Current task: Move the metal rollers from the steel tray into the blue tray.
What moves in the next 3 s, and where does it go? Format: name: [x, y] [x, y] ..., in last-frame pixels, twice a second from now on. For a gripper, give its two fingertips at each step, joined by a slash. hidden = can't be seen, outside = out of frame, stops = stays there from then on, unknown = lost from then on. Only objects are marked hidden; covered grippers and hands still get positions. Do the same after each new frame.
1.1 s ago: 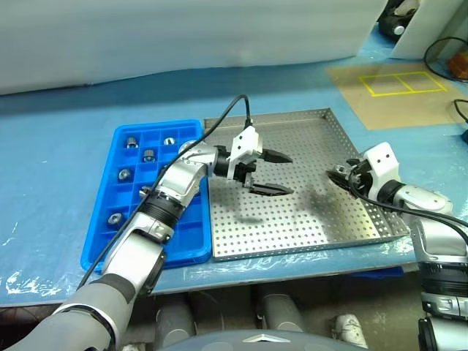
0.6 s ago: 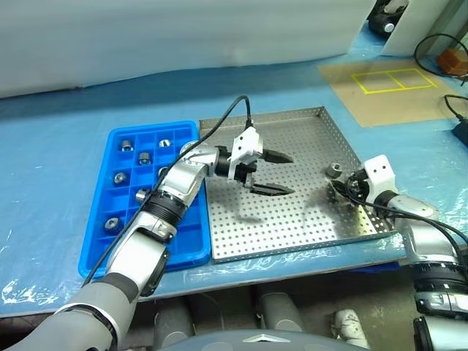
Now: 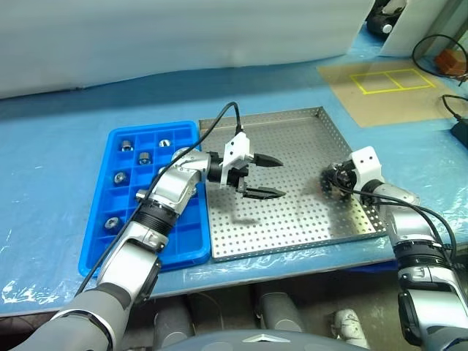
metal roller: [334, 170] [336, 168] [303, 151] [239, 171] [216, 205] [212, 218] [215, 229]
left gripper: [286, 194]/[284, 165] [284, 195]/[282, 165] [239, 208]/[238, 177] [199, 194]/[191, 166] [174, 217]/[161, 186] [184, 236]/[171, 202] [188, 225]/[177, 193]
right gripper: [323, 175]/[339, 165] [327, 173]/[342, 165] [290, 155]/[306, 143] [230, 182]/[232, 164] [212, 218]/[206, 198] [209, 230]/[202, 210] [215, 234]/[204, 205]

